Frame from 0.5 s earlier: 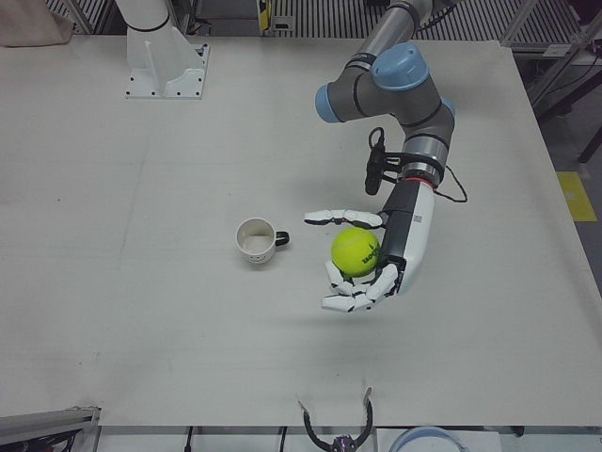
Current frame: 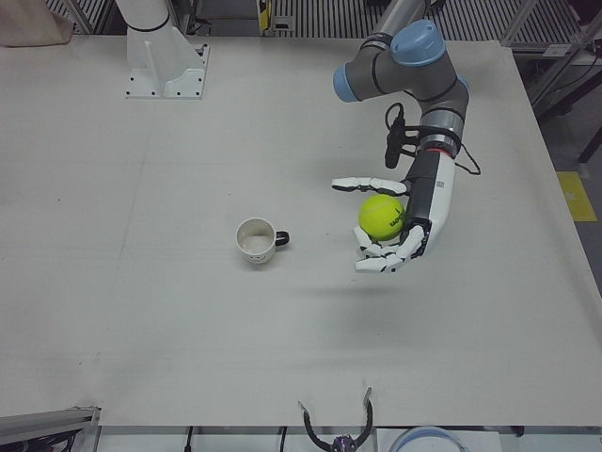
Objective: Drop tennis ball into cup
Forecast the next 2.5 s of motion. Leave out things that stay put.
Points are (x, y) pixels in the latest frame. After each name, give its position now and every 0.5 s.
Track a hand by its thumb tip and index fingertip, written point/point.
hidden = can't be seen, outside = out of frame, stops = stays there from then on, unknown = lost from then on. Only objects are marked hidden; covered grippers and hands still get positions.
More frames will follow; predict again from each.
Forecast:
yellow tennis ball: (382, 217) (311, 210) (247, 205) (234, 208) (236, 215) (248, 229)
white five-fingered robot hand: (332, 184)/(356, 266) (273, 175)/(276, 253) (222, 168)/(205, 242) (210, 172)/(192, 242) (210, 185)/(196, 256) (214, 189)/(204, 266)

